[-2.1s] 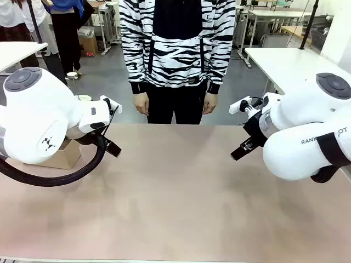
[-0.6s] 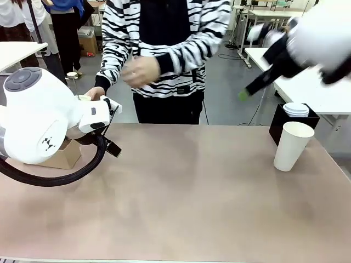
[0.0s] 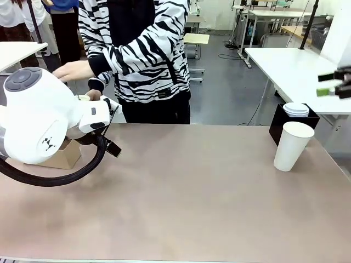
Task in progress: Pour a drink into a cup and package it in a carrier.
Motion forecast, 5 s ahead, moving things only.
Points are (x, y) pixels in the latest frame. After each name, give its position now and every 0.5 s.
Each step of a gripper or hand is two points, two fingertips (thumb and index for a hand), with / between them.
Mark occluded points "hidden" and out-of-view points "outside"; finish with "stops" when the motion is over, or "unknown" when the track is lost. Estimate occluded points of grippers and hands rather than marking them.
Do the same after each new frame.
white paper cup: (292, 146) (292, 146) (292, 146) (292, 146) (292, 146) (292, 146) (292, 146) (291, 146) (289, 145) (286, 144) (286, 143)
glass French press: (89, 117) (89, 117) (89, 117) (89, 117) (89, 117) (89, 117) (86, 102) (85, 66) (102, 40) (105, 44) (103, 48)
hand on the left: (92, 99)/(87, 102) (92, 99)/(87, 102) (92, 100)/(88, 103) (92, 101)/(88, 104) (92, 101)/(88, 104) (92, 101)/(88, 104) (91, 86)/(87, 89) (90, 50)/(87, 55) (90, 26)/(93, 33) (89, 29)/(92, 36) (88, 32)/(90, 38)
hand on the right: (60, 81)/(52, 75) (64, 87)/(56, 83) (70, 94)/(62, 90) (74, 98)/(67, 94) (74, 98)/(67, 94) (74, 98)/(67, 95) (71, 84)/(64, 80) (68, 50)/(61, 44) (91, 20)/(79, 19) (97, 25)/(84, 24) (92, 29)/(80, 28)
robot's right gripper: (317, 84)/(316, 96) (316, 85)/(315, 97) (349, 102)/outside (327, 129)/(329, 142) (315, 138)/(317, 151) (305, 139)/(307, 152) (304, 139)/(306, 152) (293, 139)/(296, 152) (281, 138)/(284, 150) (277, 138)/(279, 148) (276, 136)/(279, 146)

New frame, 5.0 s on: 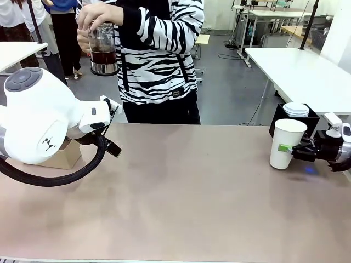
white paper cup: (286, 143) (254, 118) (211, 103) (207, 104) (206, 113) stops
glass French press: (103, 48) (122, 50) (133, 52) (141, 56) (157, 62) (178, 75) (184, 85) stops
hand on the left: (88, 32)/(90, 38) (109, 33)/(111, 39) (120, 34)/(122, 40) (129, 36)/(130, 43) (148, 39)/(148, 50) (171, 55)/(170, 64) (184, 64)/(180, 73) (189, 65)/(184, 75) (194, 65)/(188, 75) (195, 64)/(190, 74) (196, 62)/(192, 73)
hand on the right: (92, 29)/(80, 28) (114, 30)/(103, 30) (127, 32)/(116, 32) (141, 37)/(127, 37) (167, 43)/(150, 41) (177, 44)/(186, 49) (185, 54)/(196, 65) (188, 56)/(201, 70) (190, 57)/(205, 73) (192, 57)/(207, 73) (193, 57)/(208, 72)
robot's right gripper: (276, 136)/(279, 146) (245, 110)/(244, 120) (204, 96)/(197, 103) (205, 100)/(197, 105) (203, 107)/(195, 113) stops

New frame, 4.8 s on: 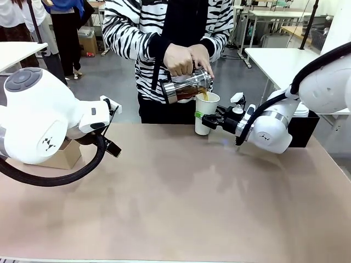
glass French press: (186, 86) (187, 85) (186, 84) (178, 87) (150, 94) (107, 108) (91, 115) stops
hand on the left: (196, 63)/(191, 73) (197, 61)/(192, 71) (195, 60)/(190, 70) (173, 68)/(173, 78) (142, 74)/(141, 83) (109, 83)/(104, 89) (99, 95)/(95, 100) (110, 107)/(106, 112) (121, 117)/(119, 123) (128, 120)/(126, 125) (159, 118)/(156, 124)
hand on the right: (192, 57)/(207, 72) (194, 56)/(208, 71) (192, 55)/(207, 69) (174, 56)/(184, 66) (151, 67)/(147, 70) (111, 84)/(99, 84) (102, 94)/(91, 94) (153, 102)/(149, 106) (196, 105)/(197, 111) (212, 106)/(215, 111) (282, 89)/(287, 93)

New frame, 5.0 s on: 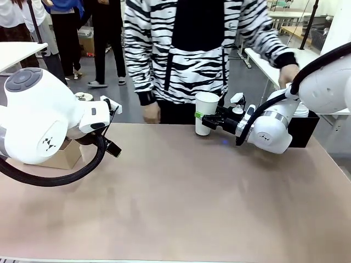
white plastic lid: (296, 107) (297, 106) (267, 74) (239, 62) (225, 78) (211, 94) (208, 98) (209, 99) (208, 98) stops
hand on the left: (159, 118)/(156, 124) (176, 111)/(177, 116) (187, 116)/(190, 123) (191, 122)/(194, 130) (193, 123)/(195, 131) (195, 124)/(196, 133) (196, 125)/(196, 133) (190, 122)/(192, 129) (177, 116)/(181, 120) (152, 110)/(154, 113) (125, 104)/(122, 106)
hand on the right: (282, 89)/(287, 93) (287, 97)/(294, 102) (260, 68)/(269, 74) (230, 58)/(240, 64) (214, 76)/(223, 82) (197, 93)/(206, 100) (195, 97)/(205, 106) (201, 93)/(210, 102) (215, 82)/(220, 88) (213, 86)/(217, 91) (208, 92)/(210, 98)

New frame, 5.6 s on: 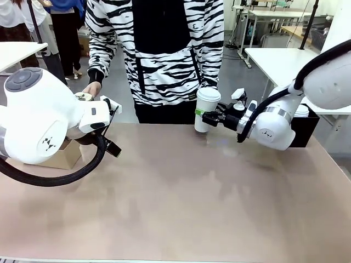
white paper cup: (206, 111) (219, 74) (233, 49) (244, 32) stops
glass French press: (89, 115) (111, 111) (184, 89) (258, 67) (283, 57) (302, 48) (301, 42) hidden hidden hidden hidden
white plastic lid: (209, 94) (224, 49) hidden hidden hidden hidden hidden hidden hidden hidden hidden
hand on the left: (92, 97)/(84, 98) (115, 89)/(109, 91) (177, 73)/(174, 78) (233, 59)/(235, 67) outside outside outside outside outside outside outside
hand on the right: (202, 101)/(203, 106) (211, 105)/(210, 110) outside outside outside outside outside outside outside (303, 64)/(310, 67) (291, 68)/(298, 69)
robot's left gripper: (121, 156)/(98, 141) (121, 156)/(98, 141) (121, 156)/(98, 141) (121, 156)/(98, 141) (121, 156)/(98, 141) (117, 143)/(92, 130) (73, 93)/(40, 86) (34, 96)/outside (39, 104)/(1, 103) (44, 107)/(8, 105) (44, 110)/(19, 108)
robot's right gripper: (204, 102)/(196, 108) (214, 66)/(205, 74) (233, 22)/(223, 28) (237, 21)/(226, 27) stops

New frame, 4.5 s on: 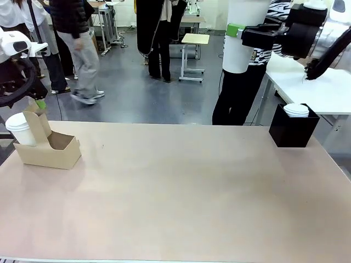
cardboard cup carrier: (47, 142) (47, 142) (47, 142) (46, 142) (46, 143) (69, 123) (120, 125) (152, 140) (165, 150) (167, 153) (168, 155)
white paper cup with lid: (27, 136) (27, 136) (27, 136) (25, 137) (25, 137) (46, 116) (100, 118) (134, 133) (148, 143) (151, 146) (152, 148)
hand on the left: outside outside outside (228, 72)/(226, 76) (202, 71)/(201, 76) (176, 72)/(174, 77) (173, 72)/(171, 77) (173, 71)/(170, 76) outside outside outside
hand on the right: (303, 64)/(310, 67) (291, 68)/(298, 69) (279, 71)/(286, 71) outside outside (221, 72)/(220, 76) (220, 78)/(219, 82) (222, 84)/(221, 88) (213, 85)/(212, 89) (208, 88)/(207, 92) (204, 91)/(203, 95)
robot's left gripper: (44, 107)/(8, 105) (44, 110)/(19, 108) (42, 112)/(29, 111) (36, 114)/(34, 113) (37, 113)/(34, 113) (48, 91)/(45, 91) (114, 87)/(111, 87) (152, 108)/(149, 108) (165, 118)/(163, 118) (169, 127)/(166, 126) (171, 127)/(169, 127)

